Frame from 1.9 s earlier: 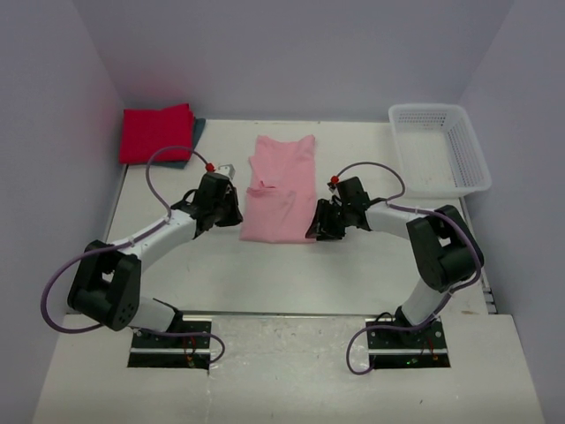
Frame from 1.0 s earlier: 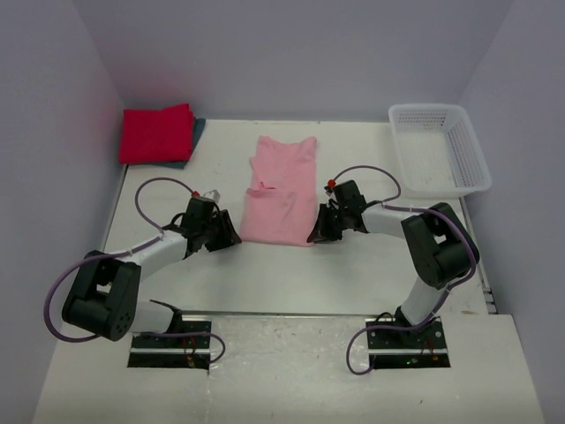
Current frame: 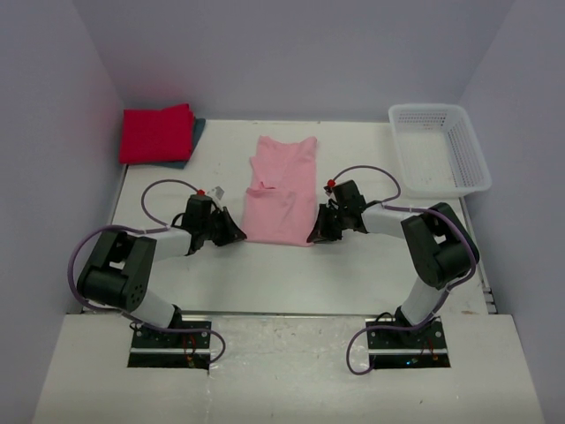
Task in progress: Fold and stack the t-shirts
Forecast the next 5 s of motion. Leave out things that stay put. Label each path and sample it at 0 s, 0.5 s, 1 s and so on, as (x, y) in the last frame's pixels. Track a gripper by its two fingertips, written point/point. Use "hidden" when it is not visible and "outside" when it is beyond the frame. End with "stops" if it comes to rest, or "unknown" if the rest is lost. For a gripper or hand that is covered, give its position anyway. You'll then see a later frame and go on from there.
pink t-shirt: (281, 193) (277, 207) (279, 230) (282, 229) (282, 212) (282, 191) (281, 185) (281, 185) (281, 187) (276, 209) (269, 238)
robot's left gripper: (245, 237)/(245, 237) (249, 250)/(249, 250) (252, 273)/(252, 273) (249, 246)/(249, 246) (249, 202)/(249, 202) (252, 170)/(252, 170) (236, 133)/(246, 131) (260, 147)/(260, 147) (278, 169)/(278, 169) (274, 201)/(274, 201) (262, 238)/(262, 238)
robot's right gripper: (309, 241)/(309, 241) (311, 250)/(311, 250) (318, 271)/(318, 271) (317, 259)/(317, 259) (314, 206)/(314, 206) (297, 159)/(308, 161) (302, 156)/(323, 158) (303, 165)/(303, 165) (299, 192)/(299, 192) (296, 216)/(296, 216) (301, 265)/(301, 265)

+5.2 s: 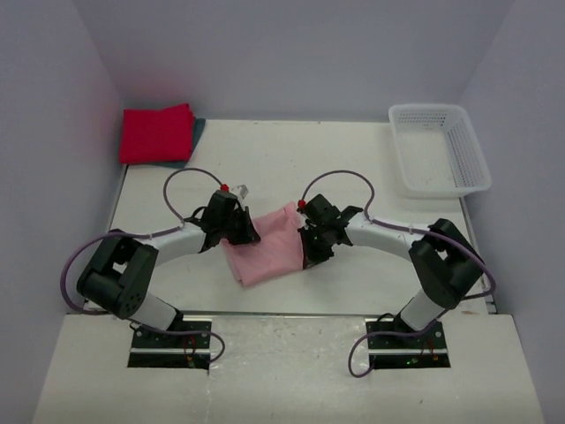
robot's left gripper: (260, 239)/(260, 239) (248, 213)/(248, 213) (234, 222)/(234, 222) (234, 226)/(234, 226) (226, 223)/(226, 223) (211, 242)/(218, 239) (215, 243)/(224, 240) (219, 236)/(227, 232) (227, 236)/(227, 236) (231, 226)/(231, 226) (242, 223)/(242, 223)
robot's right gripper: (304, 267)/(304, 267) (277, 214)/(288, 212) (288, 211)/(297, 210) (282, 207)/(289, 206) (282, 212)/(284, 212) (283, 214)/(283, 214) (283, 214)/(283, 214) (283, 214)/(283, 214) (284, 215)/(284, 215) (297, 223)/(297, 223) (303, 226)/(303, 226)

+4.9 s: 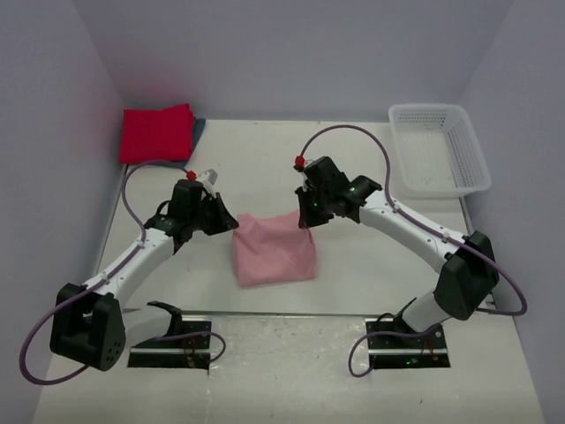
pink t-shirt: (275, 250) (277, 247) (276, 242) (279, 231) (282, 225) (282, 224) (283, 222) (283, 221) stops
robot's left gripper: (238, 224)/(238, 224) (249, 215)/(249, 215) (254, 211)/(254, 211) (257, 198)/(257, 198) (253, 192)/(254, 192) (238, 172)/(254, 169) (257, 187)/(257, 187) (263, 195)/(263, 195) (251, 194)/(251, 194) (244, 188)/(248, 186) (239, 213)/(245, 210)
robot's right gripper: (301, 225)/(301, 225) (305, 228)/(305, 228) (307, 220)/(307, 220) (313, 211)/(313, 211) (319, 203)/(319, 203) (315, 187)/(331, 186) (317, 200)/(317, 200) (316, 210)/(316, 210) (317, 210)/(317, 210) (320, 203)/(320, 203) (309, 201)/(309, 201)

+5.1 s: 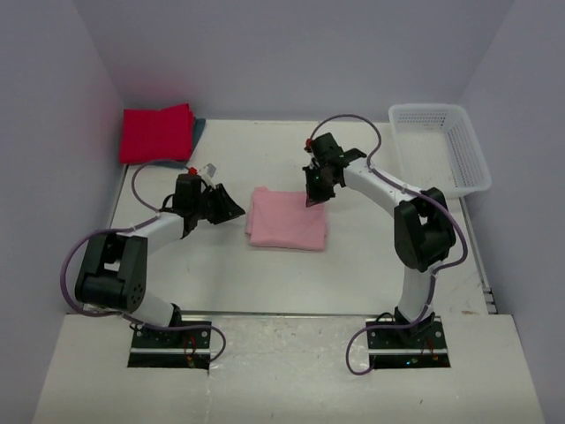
pink t-shirt: (287, 219) (287, 219) (287, 219) (287, 220) (288, 222) (288, 223) (288, 223) (290, 223) (294, 224) (286, 213) (273, 196)
robot's left gripper: (240, 214)/(244, 212) (251, 210)/(251, 210) (271, 229)/(271, 229) (266, 243)/(266, 243) (262, 245)/(262, 245) (242, 212)/(255, 207) (237, 223)/(247, 217) (241, 223)/(251, 217) (264, 221)/(274, 217) (273, 220)/(273, 220) (257, 189)/(257, 189)
robot's right gripper: (308, 204)/(308, 204) (301, 223)/(301, 223) (288, 228)/(288, 228) (283, 245)/(283, 245) (283, 249)/(283, 249) (276, 218)/(276, 218) (292, 220)/(292, 220) (292, 221)/(292, 221) (291, 225)/(291, 225) (290, 225)/(290, 225) (305, 211)/(305, 211)

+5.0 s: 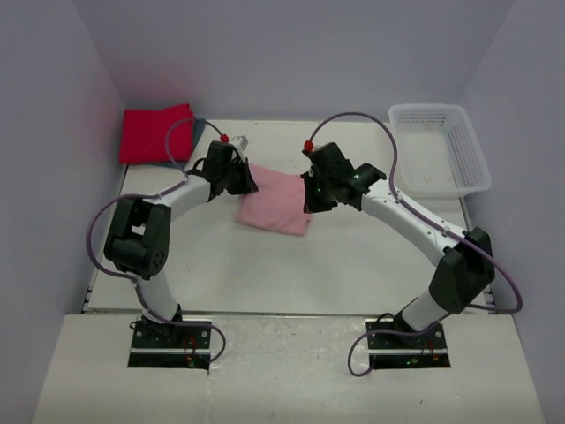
pink t-shirt: (275, 200) (242, 158) (211, 129) (188, 117) (182, 106) (178, 112) (167, 129) (162, 133) (160, 135) (154, 136) (154, 136)
robot's left gripper: (257, 189)/(257, 189) (230, 132)/(230, 132) (208, 103)/(208, 103) (178, 101)/(178, 101) (172, 89)/(172, 89) (166, 94)/(166, 94) (154, 111)/(154, 111) (136, 126)/(136, 126) (109, 118)/(133, 115) (140, 67)/(171, 66) unknown
robot's right gripper: (305, 211)/(305, 211) (310, 235)/(310, 235) (307, 249)/(307, 249) (308, 254)/(308, 254) (309, 255)/(309, 255) (308, 255)/(308, 255) (307, 257)/(307, 257) (308, 263)/(308, 263) (303, 264)/(303, 264) (306, 261)/(306, 261) unknown

